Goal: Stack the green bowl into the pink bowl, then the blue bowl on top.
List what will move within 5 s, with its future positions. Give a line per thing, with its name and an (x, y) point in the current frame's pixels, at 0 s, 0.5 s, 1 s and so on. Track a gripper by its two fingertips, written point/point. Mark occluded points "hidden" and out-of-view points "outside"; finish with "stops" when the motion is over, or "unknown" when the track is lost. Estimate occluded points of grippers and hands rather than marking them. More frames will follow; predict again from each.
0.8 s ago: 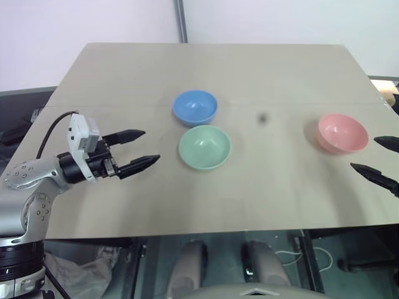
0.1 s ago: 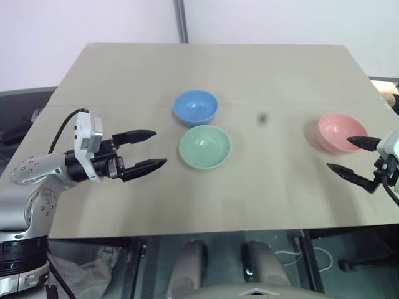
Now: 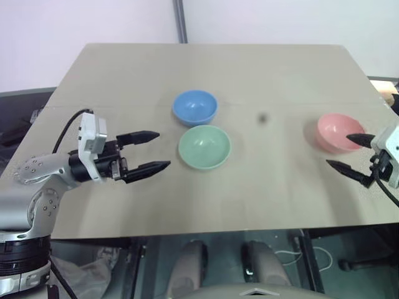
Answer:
pink bowl: (342, 133) (312, 145) (282, 157) (264, 162) (261, 163) stops
green bowl: (204, 147) (204, 147) (204, 147) (204, 147) (204, 147) (201, 146) (240, 141) (261, 146) (260, 159) stops
blue bowl: (195, 108) (195, 108) (195, 108) (195, 108) (195, 108) (195, 108) (195, 108) (195, 108) (198, 107) (206, 105) (213, 103)
left gripper: (160, 134)/(171, 162) (156, 134)/(165, 161) (152, 133)/(160, 160) (165, 141)/(169, 162) (182, 152)/(183, 163) (193, 163)/(191, 166) (224, 160)/(222, 163) (242, 149)/(234, 160) (217, 126)/(204, 146) (190, 113)/(185, 125) (197, 105)/(193, 110)
right gripper: (346, 136)/(325, 160) (311, 155)/(295, 171) (275, 174)/(265, 183) (262, 171)/(252, 183) (269, 155)/(254, 175) (278, 143)/(258, 169) (312, 139)/(286, 163) (332, 143)/(304, 168) (311, 140)/(287, 171) (278, 118)/(256, 149) (285, 126)/(261, 154)

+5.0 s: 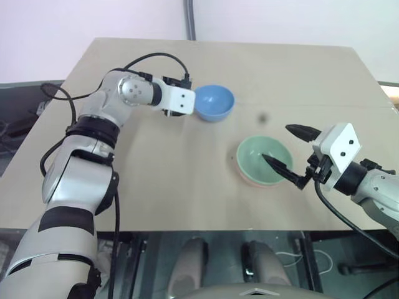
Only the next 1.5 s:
blue bowl: (213, 103) (216, 103) (233, 109) (249, 117)
left gripper: (197, 105)/(193, 110) (209, 114)/(204, 119) (220, 128)/(218, 134) (230, 139)/(229, 146)
right gripper: (285, 126)/(261, 154) (291, 127)/(265, 155) (308, 131)/(280, 157) (320, 135)/(291, 160)

